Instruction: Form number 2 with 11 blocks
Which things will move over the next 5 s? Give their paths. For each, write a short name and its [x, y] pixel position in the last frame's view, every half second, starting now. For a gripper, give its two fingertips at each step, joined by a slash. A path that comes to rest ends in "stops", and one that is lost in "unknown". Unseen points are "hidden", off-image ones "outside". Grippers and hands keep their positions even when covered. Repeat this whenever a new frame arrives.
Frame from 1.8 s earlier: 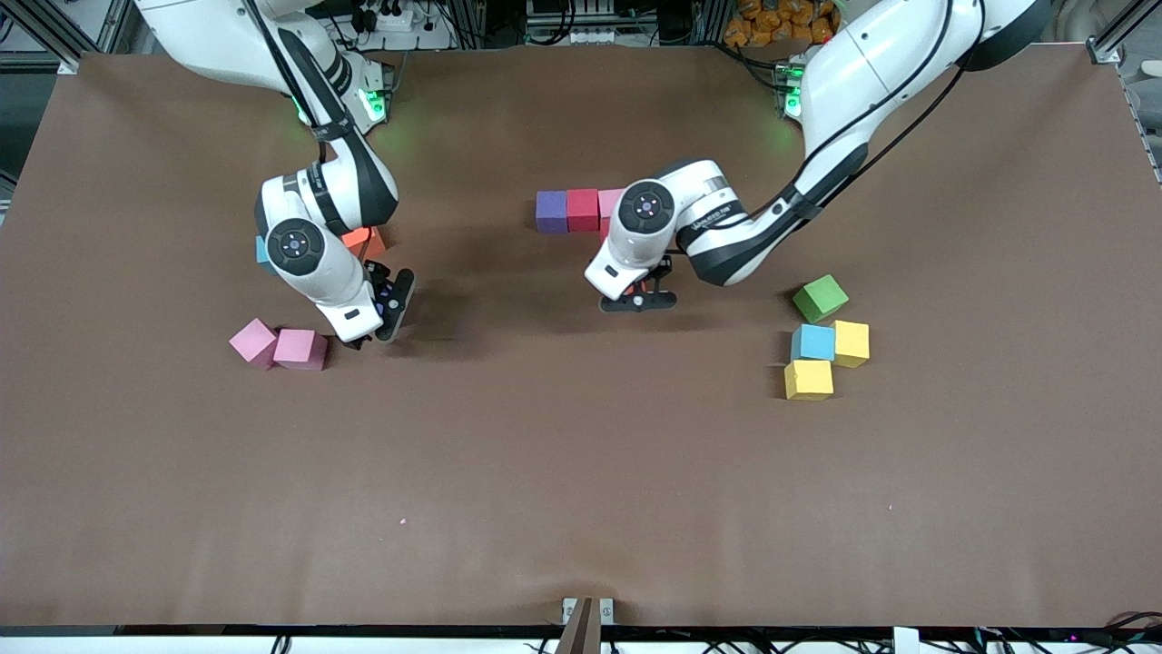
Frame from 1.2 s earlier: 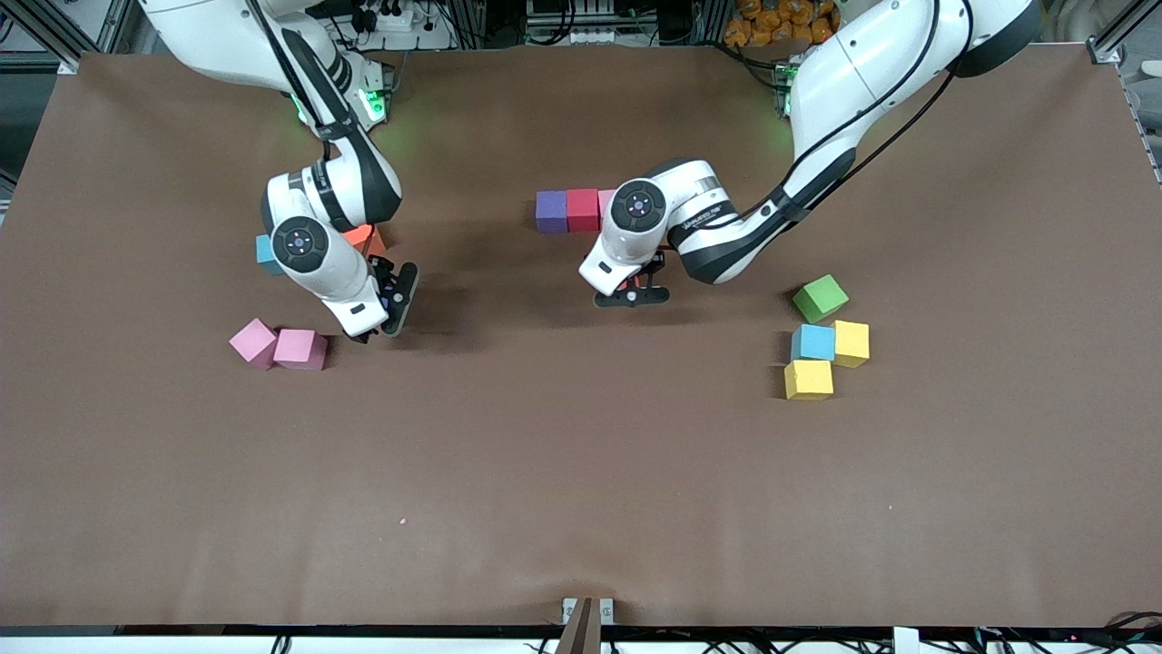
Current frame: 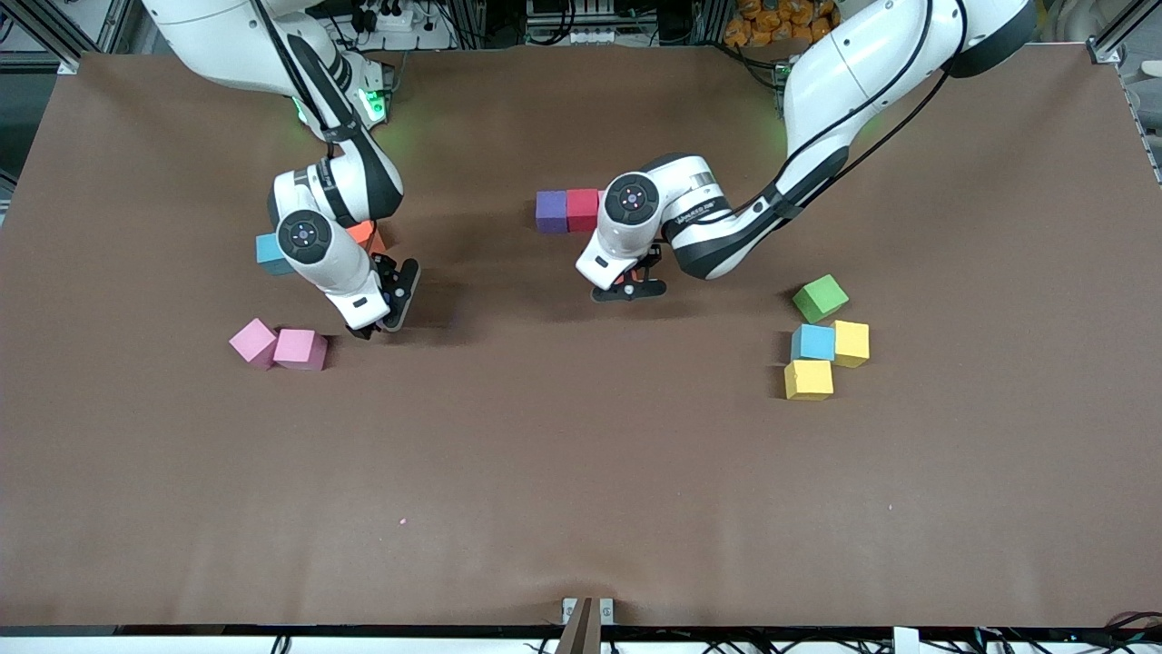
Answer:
purple block: hidden hidden [418, 318] [453, 310] [508, 297] [555, 281] [569, 275] [576, 274] [581, 274] stops
robot's left gripper: [604, 271]/[630, 268] [604, 268]/[630, 265] [599, 272]/[644, 267] [607, 295]/[657, 284] [711, 368]/[756, 342] [773, 391]/[816, 367] [780, 382]/[827, 368] [799, 382]/[847, 371] [798, 383]/[846, 372] [795, 379]/[843, 369] [789, 375]/[838, 370]
robot's right gripper: [375, 327]/[390, 285] [379, 321]/[389, 294] [394, 333]/[403, 306] [438, 325]/[445, 298] [497, 308]/[503, 282] [551, 292]/[556, 266] [567, 286]/[572, 260] [578, 288]/[583, 261] [583, 287]/[587, 260] stops

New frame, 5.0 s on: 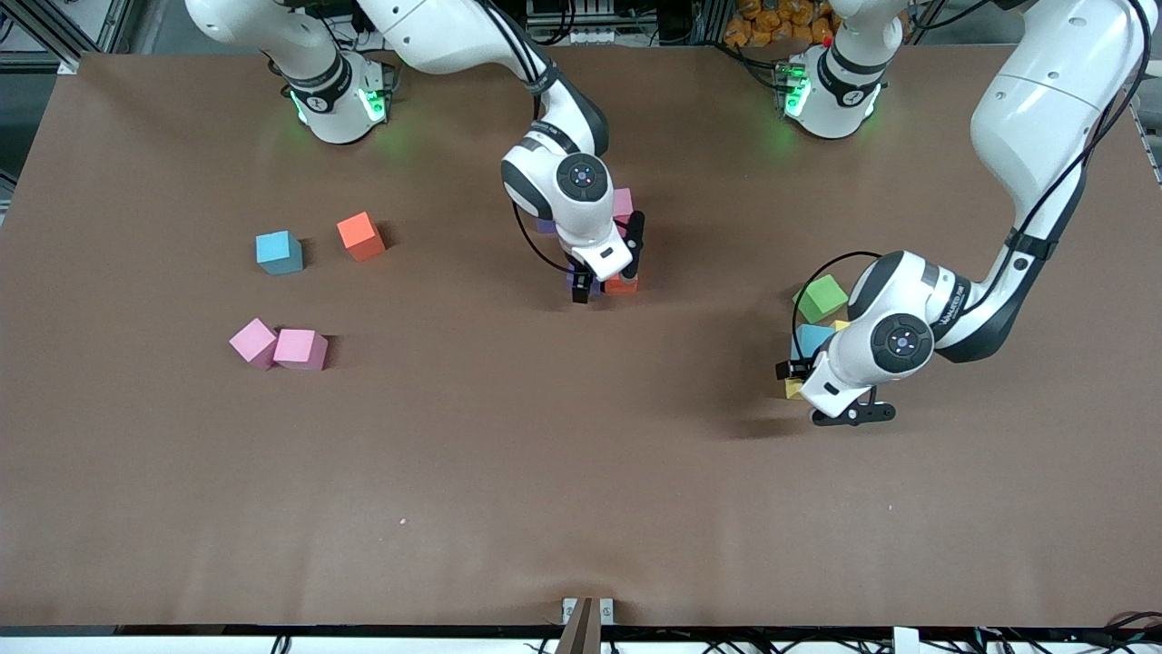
yellow block: [808, 380] [808, 380] [795, 382] [775, 385] [746, 383] [662, 342] [600, 301] [560, 280] [548, 278] [544, 273] [542, 269]
robot's left gripper: [789, 375]/[838, 370] [786, 374]/[830, 369] [791, 376]/[821, 373] [770, 383]/[801, 377] [729, 378]/[757, 365] [637, 340]/[657, 317] [589, 304]/[598, 275] [545, 288]/[545, 259] [533, 291]/[531, 263] [530, 286]/[528, 259] [527, 278]/[526, 251]
robot's right gripper: [583, 295]/[590, 253] [579, 283]/[586, 241] [557, 294]/[568, 249] [433, 352]/[461, 309] [322, 387]/[347, 340] [288, 385]/[308, 338] [285, 376]/[295, 329] [297, 363]/[304, 318] [294, 365]/[301, 321] [298, 362]/[302, 333] [294, 374]/[301, 346]

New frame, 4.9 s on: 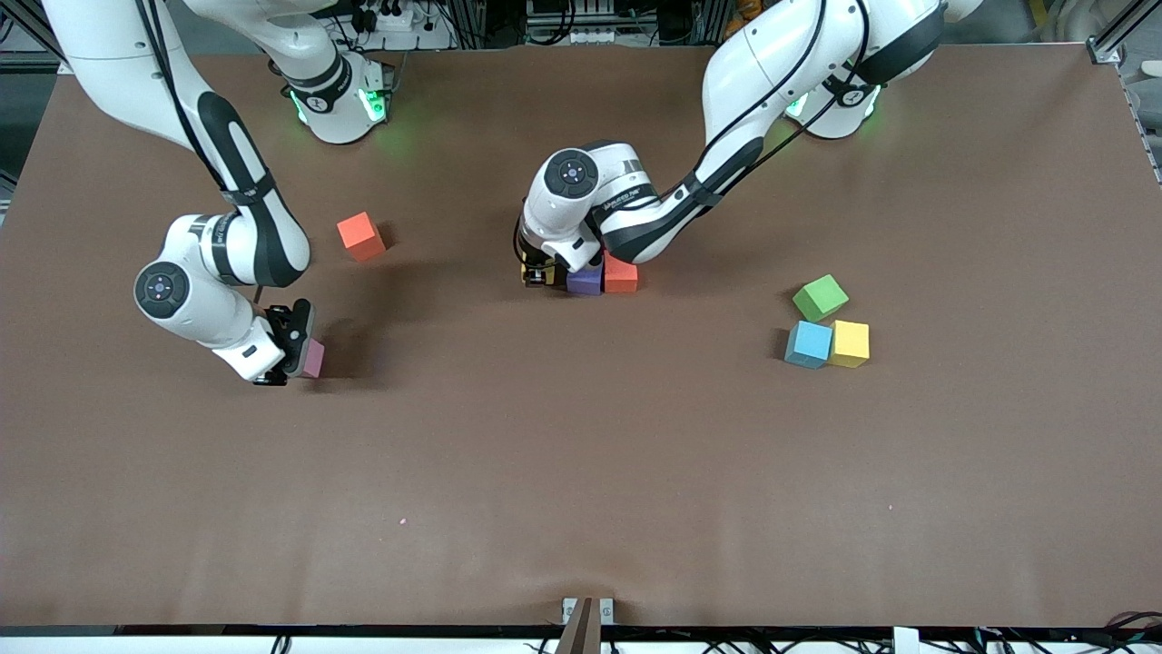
pink block: [300, 356] [326, 363] [357, 364] [393, 357] [427, 351] [433, 351] [436, 351] [449, 344] [475, 335] [509, 321] [529, 311]
robot's left gripper: [526, 278]/[525, 251] [532, 280]/[531, 253] [536, 285]/[534, 259] [540, 289]/[539, 262] [544, 293]/[542, 261] [549, 302]/[546, 259] [545, 281]/[544, 236] [590, 325]/[591, 276] [673, 372]/[689, 323] [732, 387]/[770, 351] [784, 376]/[837, 369]
robot's right gripper: [293, 371]/[299, 344] [314, 382]/[323, 354] [346, 377]/[361, 351] [382, 366]/[400, 343] [411, 355]/[432, 334] [416, 353]/[437, 333] [417, 352]/[440, 333] [427, 345]/[452, 330] [460, 337]/[487, 329] [506, 323]/[534, 320] [520, 313]/[548, 312]

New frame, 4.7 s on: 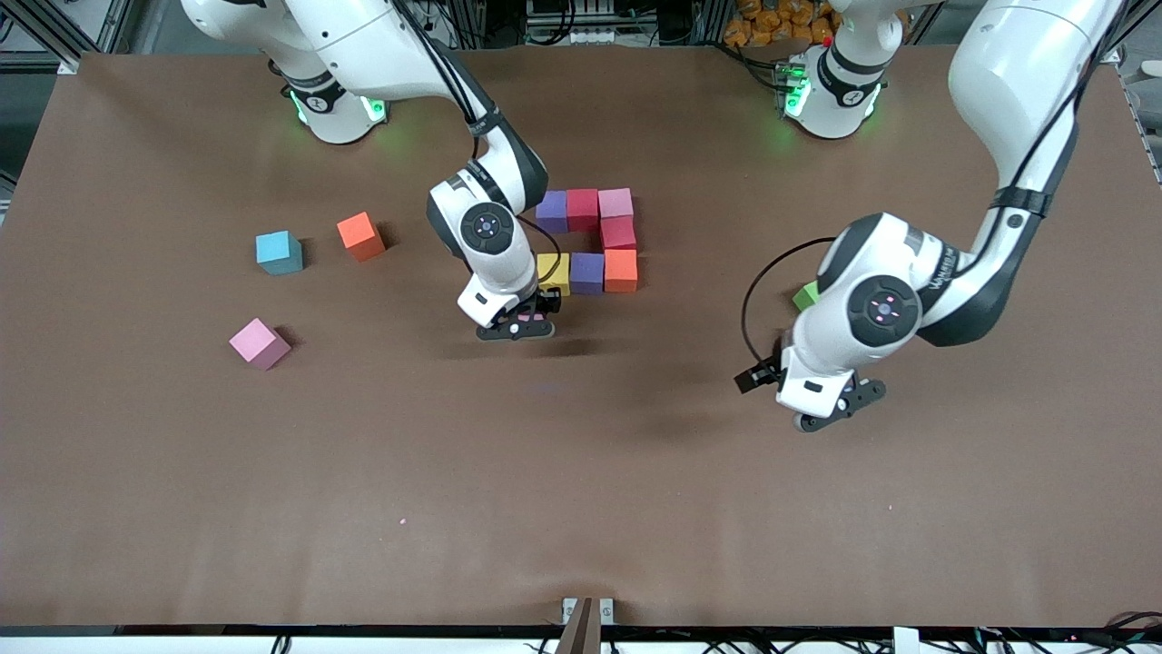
pink block: [523, 314] [532, 309] [541, 304] [550, 300] [553, 298] [554, 298] [554, 298] [554, 298] [554, 298] [554, 298] hidden
light blue block: hidden hidden hidden [810, 343] [810, 343] [810, 344] [809, 353] [783, 369] [726, 380] [667, 379] [604, 357]
robot's left gripper: [749, 383]/[796, 359] [801, 368]/[854, 369] [791, 354]/[841, 361] [780, 347]/[829, 356] [791, 340]/[839, 350] [793, 337]/[839, 347] [799, 342]/[828, 348] [767, 364]/[797, 369] [695, 380]/[726, 387] [640, 381]/[670, 389] [580, 355]/[608, 364]
robot's right gripper: [514, 318]/[542, 316] [528, 307]/[555, 306] [535, 304]/[563, 304] [540, 300]/[567, 300] [529, 299]/[574, 299] [524, 304]/[570, 305] [486, 319]/[535, 323] [411, 352]/[461, 346] [318, 373]/[367, 357] [263, 382]/[310, 360] [256, 380]/[298, 349]

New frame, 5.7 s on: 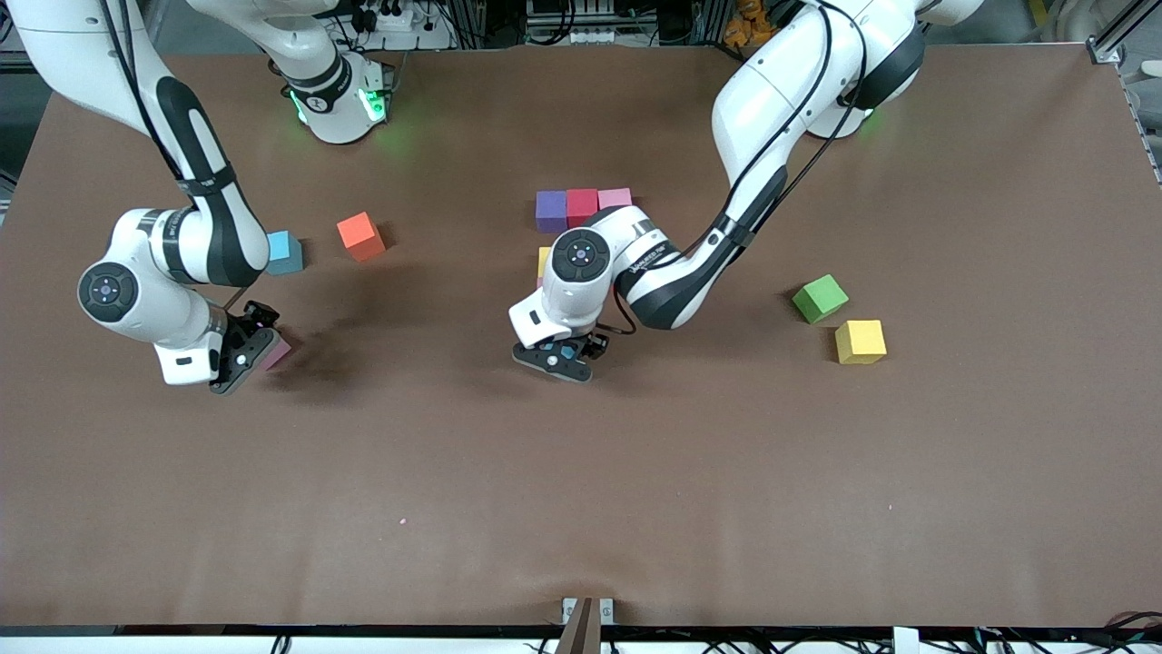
robot's left gripper: [548, 346]/[575, 355] [537, 340]/[564, 345] [537, 340]/[565, 340] [539, 334]/[566, 332] [543, 330]/[570, 329] [542, 329]/[569, 328] [526, 326]/[573, 324] [531, 336]/[584, 333] [655, 355]/[713, 348] [814, 374]/[869, 362] [848, 364]/[900, 352]
robot's right gripper: [239, 369]/[273, 332] [221, 359]/[252, 320] [218, 357]/[249, 317] [185, 356]/[216, 314] [193, 360]/[223, 318] [218, 368]/[247, 329] [230, 368]/[261, 330] [233, 365]/[266, 329] stops

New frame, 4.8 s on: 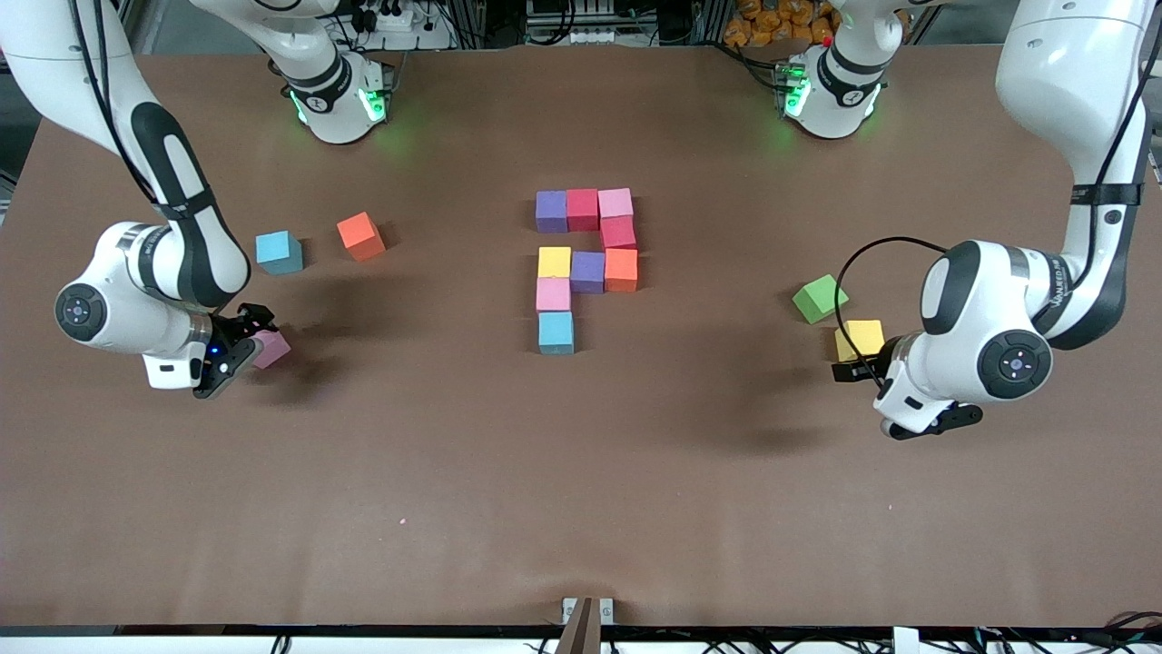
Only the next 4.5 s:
pink block: [260, 343] [260, 343] [260, 343] [259, 346] [258, 354] [259, 363] [299, 375] [367, 375] [462, 356] [557, 338]
yellow block: [861, 342] [861, 342] [861, 342] [861, 342] [861, 342] [861, 342] [863, 352] [870, 363] [887, 367] [903, 371]
robot's left gripper: [843, 370]/[896, 357] [856, 356]/[906, 347] [849, 349]/[897, 341] [843, 345]/[891, 338] [838, 346]/[885, 340] [836, 346]/[881, 342] [849, 349]/[878, 347] [853, 375]/[882, 370] [885, 379]/[917, 373] [895, 380]/[927, 371]
robot's right gripper: [238, 362]/[272, 328] [240, 366]/[275, 333] [241, 365]/[276, 333] [250, 358]/[273, 336] [244, 366]/[265, 344] [246, 375]/[268, 350] [275, 389]/[296, 360] [363, 396]/[378, 363] [496, 373]/[501, 341] [591, 338]/[593, 308]

